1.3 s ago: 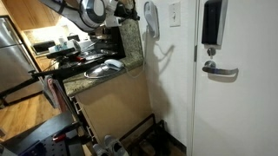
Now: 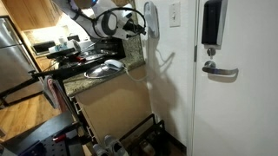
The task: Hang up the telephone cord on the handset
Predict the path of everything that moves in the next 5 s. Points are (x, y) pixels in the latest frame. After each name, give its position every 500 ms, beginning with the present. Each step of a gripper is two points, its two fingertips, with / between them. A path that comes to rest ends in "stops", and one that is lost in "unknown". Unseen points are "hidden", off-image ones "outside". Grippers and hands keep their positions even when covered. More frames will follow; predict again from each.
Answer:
gripper: (145, 33)/(136, 32) (153, 22)/(144, 22) (153, 21)/(144, 21) (154, 21)/(144, 21) (154, 21)/(144, 21) (154, 21)/(144, 21) (153, 21)/(144, 21) (154, 28)/(145, 28) (153, 38)/(145, 37) (151, 44)/(143, 43) (151, 45)/(143, 44)

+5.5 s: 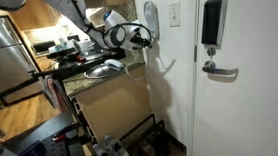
white coiled telephone cord: (147, 65) (146, 65) (147, 65) (145, 64) (142, 63) (143, 62) (144, 60) (143, 59) (143, 58) (141, 53) (140, 48)
gripper: (151, 47)/(143, 45) (150, 49)/(142, 47) (148, 47)/(141, 46) (146, 48)/(144, 48) (144, 49)/(143, 48) (141, 46)/(140, 46) (143, 40)/(142, 40) (143, 37)/(142, 38) (143, 37)/(142, 38) (139, 27)/(138, 27) (139, 25)/(138, 25)

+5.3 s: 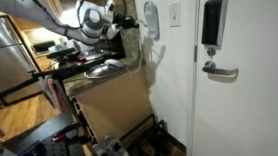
white coiled telephone cord: (140, 49) (139, 40) (139, 32) (140, 31) (139, 29) (139, 26) (141, 24) (141, 24) (143, 24) (147, 25) (151, 27)
gripper: (139, 25)/(138, 26) (136, 14)/(135, 15) (138, 3)/(137, 5) (139, 3)/(138, 4) (138, 0)/(137, 1) outside outside outside outside outside outside

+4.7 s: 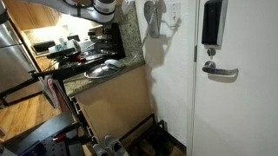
white coiled telephone cord: (149, 26) (152, 28) (154, 32) (153, 33) (153, 35) stops
gripper: outside outside (163, 5)/(161, 6) (168, 5)/(162, 12) (163, 10)/(154, 17) (164, 12)/(153, 17) (161, 13)/(149, 20) (160, 18)/(149, 24) (158, 31)/(147, 38) (157, 21)/(145, 32) (152, 4)/(140, 18)

